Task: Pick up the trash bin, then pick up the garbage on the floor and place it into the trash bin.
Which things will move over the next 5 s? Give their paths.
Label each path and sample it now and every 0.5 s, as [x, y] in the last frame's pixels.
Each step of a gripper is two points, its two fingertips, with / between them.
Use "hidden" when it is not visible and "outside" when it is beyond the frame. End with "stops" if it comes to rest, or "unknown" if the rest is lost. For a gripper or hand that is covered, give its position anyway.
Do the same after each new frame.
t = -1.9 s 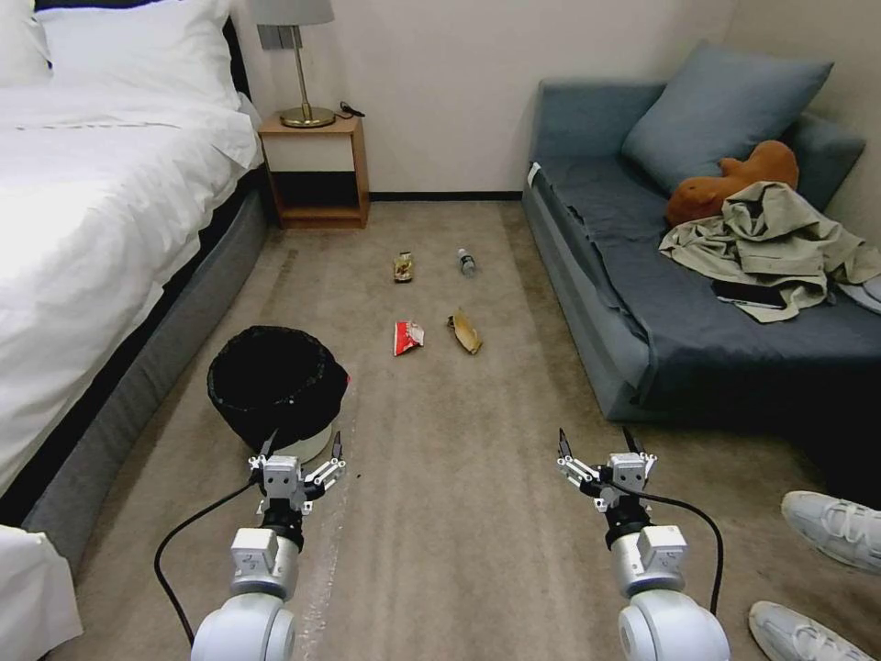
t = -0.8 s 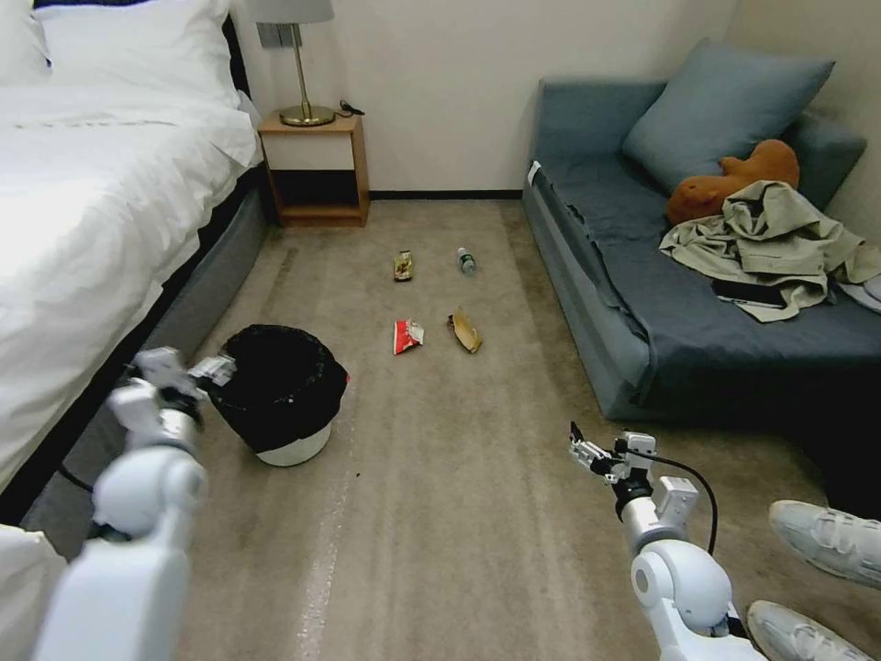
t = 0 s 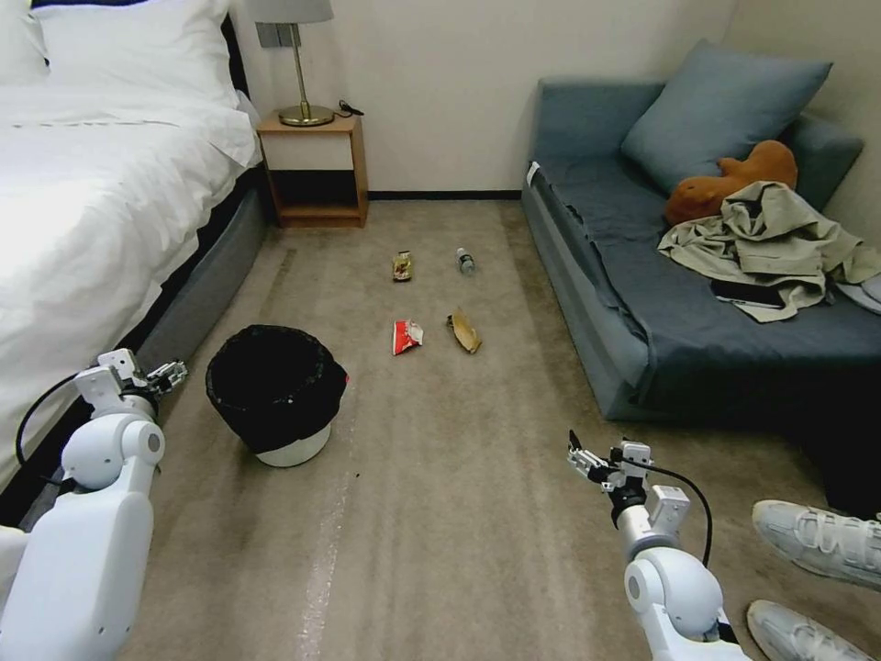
trash bin with black liner: [278, 394] [278, 394] [278, 394] [275, 395] [274, 395] [236, 390] [210, 374] [192, 370] [184, 383] [175, 396] [171, 401]
robot's left gripper: [118, 380]/[176, 360] [149, 372]/[202, 358] [178, 390]/[227, 377] [194, 395]/[229, 386] [202, 387]/[210, 385] [173, 359]/[177, 359] [139, 348]/[143, 348] [111, 358]/[116, 357] [107, 373]/[111, 373] [96, 381]/[101, 381] [90, 387]/[95, 386]
robot's right gripper: [627, 443]/[573, 436] [630, 449]/[577, 440] [630, 457]/[577, 448] [617, 464]/[565, 456] [618, 464]/[566, 457] [615, 461]/[563, 454] [609, 458]/[557, 452] [600, 455]/[548, 451] [596, 458]/[545, 456] stops

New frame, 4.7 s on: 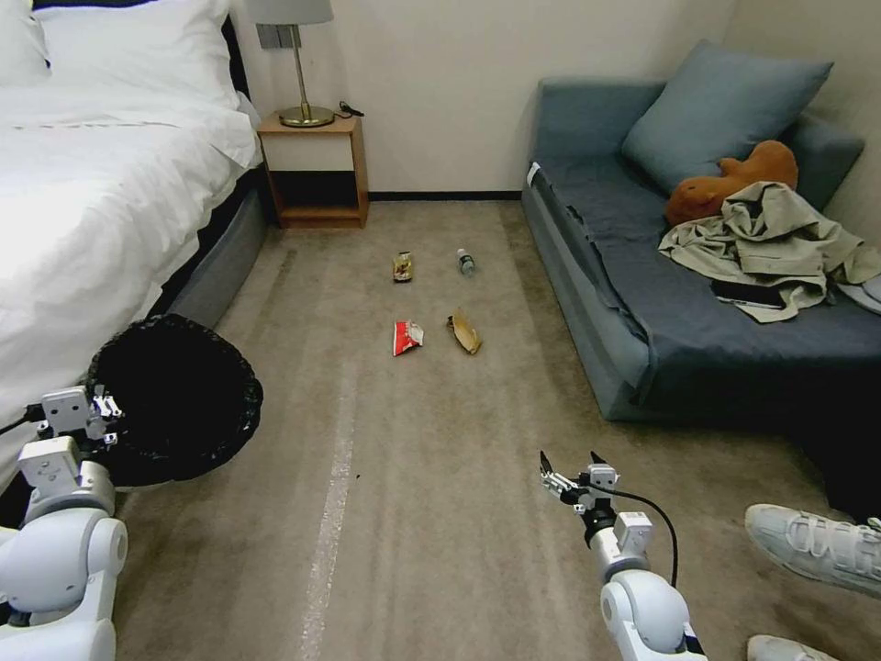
crumpled brown paper bag: [465, 332] [467, 343] [468, 355] [470, 369] [471, 397] [473, 424] [475, 455] [478, 487] [480, 520] stops
red and white snack wrapper: [407, 337] [407, 348] [406, 359] [406, 373] [403, 401] [401, 428] [398, 460] [396, 493] [393, 526] stops
plastic bottle with green label: [467, 262] [468, 269] [469, 276] [470, 286] [471, 302] [473, 319] [475, 337] [477, 355] [479, 374] stops
robot's left gripper: [92, 384]/[97, 383] [91, 387]/[96, 386] [92, 386]/[97, 385] [89, 387]/[93, 386] [86, 386]/[91, 385] [86, 385]/[91, 384] [84, 385]/[89, 384] [86, 380]/[91, 380] [85, 389]/[90, 388] [91, 398]/[96, 397] [87, 402]/[92, 401]
robot's right gripper: [594, 457]/[544, 456] [593, 458]/[543, 458] [592, 460]/[542, 460] [590, 465]/[540, 465] [589, 468]/[539, 469] [589, 471]/[539, 471] [587, 473]/[537, 473] [585, 474]/[536, 475] [567, 469]/[519, 475] [523, 455]/[480, 467] [508, 471]/[469, 486]

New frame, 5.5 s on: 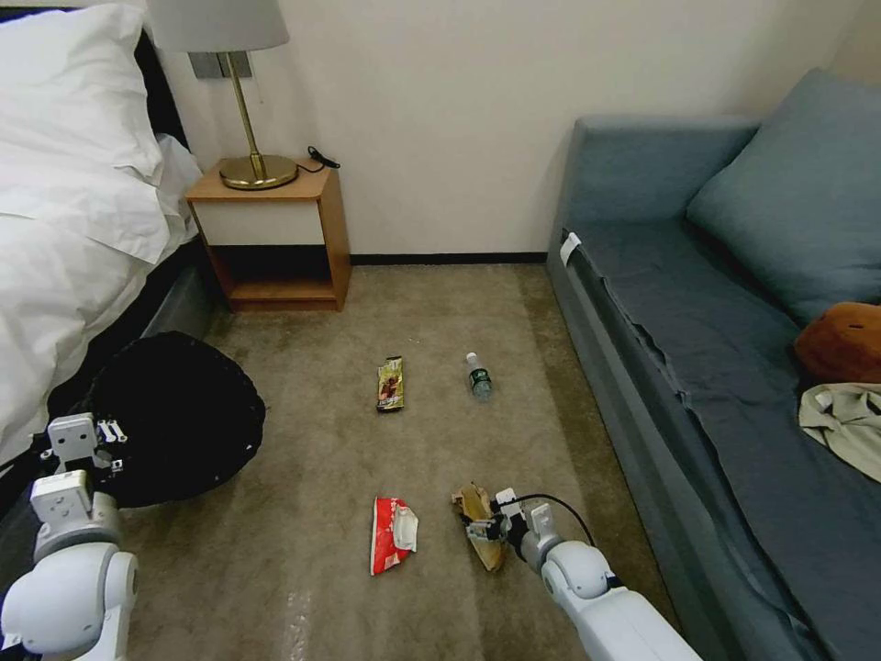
trash bin with black liner: [171, 420] [169, 417] [167, 414] [174, 416] [193, 417] [212, 414] [226, 413] [246, 417] [234, 420] [207, 421] [186, 423]
crumpled brown paper bag: [480, 526] [479, 525] [477, 524] [461, 484] [427, 398] [343, 374] [259, 378] [245, 397] [242, 416] [229, 437] [219, 453]
robot's left gripper: [93, 406]/[98, 405] [93, 403]/[98, 402] [90, 399]/[95, 398] [94, 405]/[99, 405] [116, 403]/[121, 402] [145, 396]/[150, 396] [158, 398]/[163, 397] [191, 403]/[195, 403] [180, 404]/[184, 403] [135, 405]/[140, 403] [105, 410]/[109, 409]
robot's right gripper: [501, 499]/[463, 516] [496, 512]/[468, 526] [482, 519]/[475, 523] [471, 486]/[471, 486] [439, 389]/[439, 389] [337, 363]/[337, 363] [258, 378]/[258, 378] [245, 397]/[244, 398] [276, 394]/[250, 414] [362, 391]/[323, 421] [411, 440]/[373, 466]

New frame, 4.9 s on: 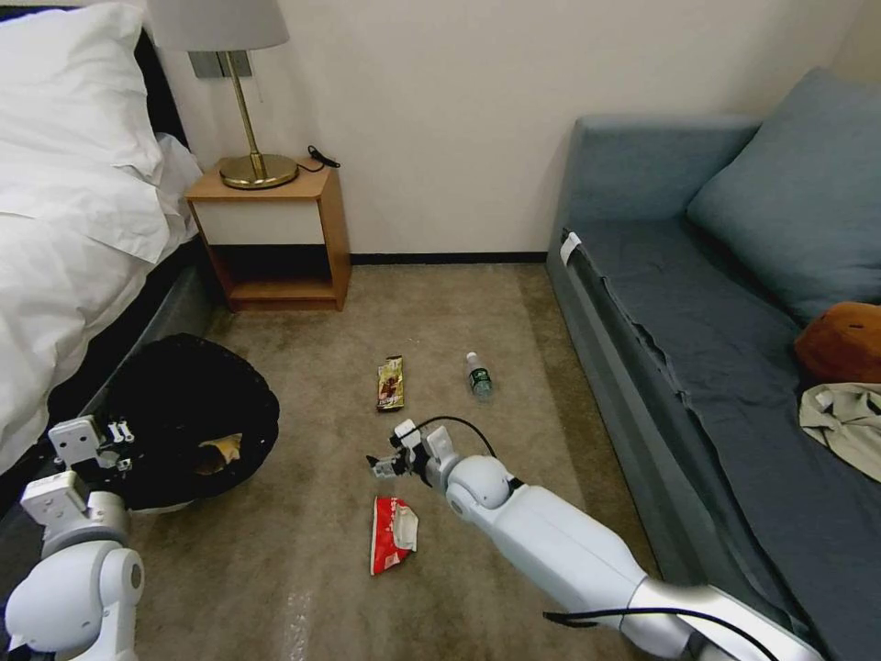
trash bin with black liner: [186, 423] [187, 424] [190, 413] [198, 412] [202, 413] [204, 415] [204, 419] [203, 419] [219, 418] [241, 418] [246, 419]
crumpled brown paper bag: [219, 453] [220, 454] [224, 443] [229, 444] [232, 446] [234, 448] [235, 450] [234, 451] [249, 452] [270, 455] [274, 456]
red and white snack wrapper: [392, 533] [392, 533] [392, 533] [392, 533] [393, 527] [393, 516] [396, 494] [346, 369] [268, 376] [269, 406] [267, 430]
robot's left gripper: [109, 410]/[114, 409] [108, 412]/[113, 410] [109, 404]/[113, 403] [119, 401]/[124, 400] [126, 400]/[130, 399] [131, 403]/[135, 402] [127, 408]/[132, 407] [127, 408]/[131, 407] [140, 404]/[144, 403] [171, 406]/[176, 405] [173, 406]/[178, 405]
robot's right gripper: [406, 430]/[369, 456] [411, 470]/[373, 497] [404, 502]/[364, 527] [420, 522]/[381, 545] [418, 528]/[390, 544] [406, 535]/[398, 540] [413, 474]/[412, 474] [373, 359]/[373, 359] [280, 384]/[279, 385] [293, 406]/[289, 407] [323, 388]/[295, 399]

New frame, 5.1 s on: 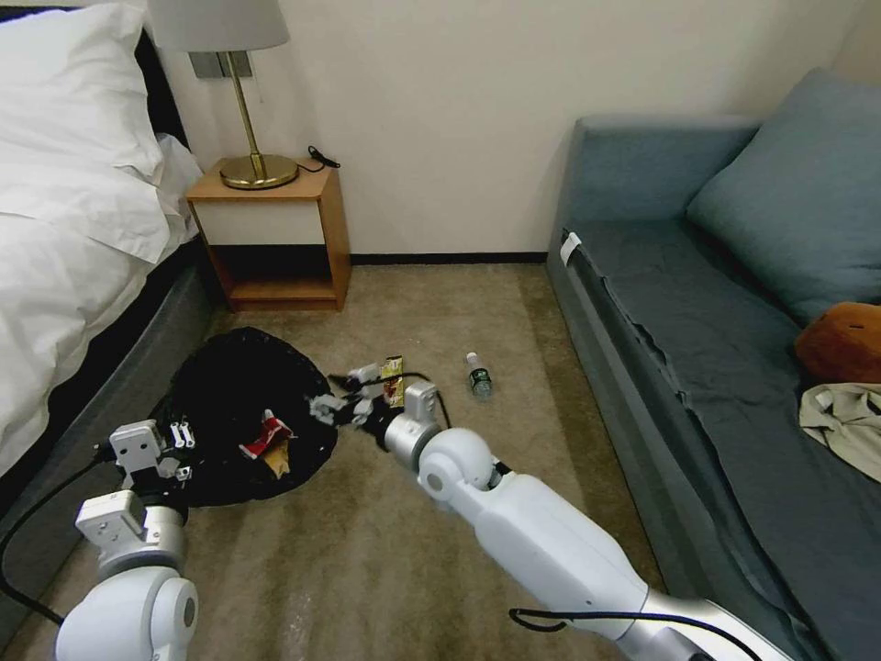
trash bin with black liner: [246, 419] [231, 420] [234, 423] [233, 426] [226, 427] [218, 427] [212, 431] stops
crumpled brown paper bag: [274, 456] [262, 457] [263, 461] [260, 464] [255, 465] [248, 465] [242, 468] stops
red and white snack wrapper: [266, 435] [253, 435] [254, 440] [252, 444] [246, 445] [240, 443] [233, 446] stops
plastic bottle with green label: [479, 377] hidden [479, 377] [479, 377] [479, 377] [479, 377] [479, 380] [480, 393] [482, 406] [483, 419] [486, 435]
robot's left gripper: [172, 406]/[176, 405] [156, 409]/[160, 407] [164, 411]/[169, 410] [162, 413]/[167, 412] [155, 415]/[159, 414] [142, 417]/[147, 415] [137, 419]/[142, 418] stops
robot's right gripper: [335, 378]/[302, 389] [446, 338]/[401, 341] [506, 397]/[465, 396] [511, 425]/[471, 424] [512, 427]/[471, 428] stops

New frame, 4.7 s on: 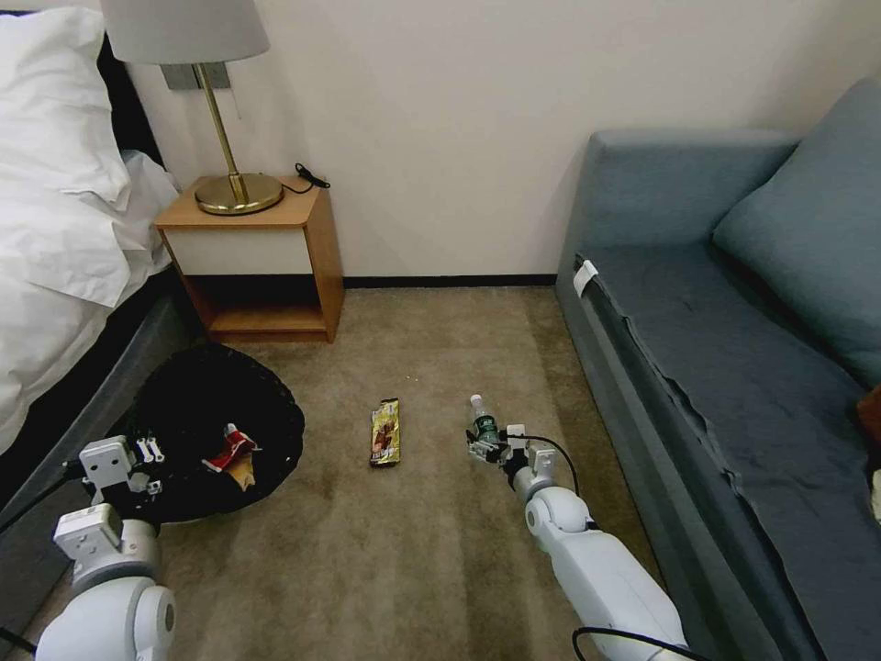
plastic bottle with green label: [485, 426] [487, 442] [490, 463] [492, 480] [495, 498] [496, 505] [496, 505] [481, 500] [477, 496] [475, 482] [466, 414]
robot's right gripper: [508, 431]/[469, 433] [507, 433]/[467, 436] [505, 434]/[466, 438] [503, 436]/[464, 441] [501, 445]/[461, 454] [496, 466]/[457, 483] [498, 492]/[459, 509] [498, 502]/[467, 514] [487, 504]/[475, 509] [482, 488]/[471, 493] [479, 415]/[467, 419]

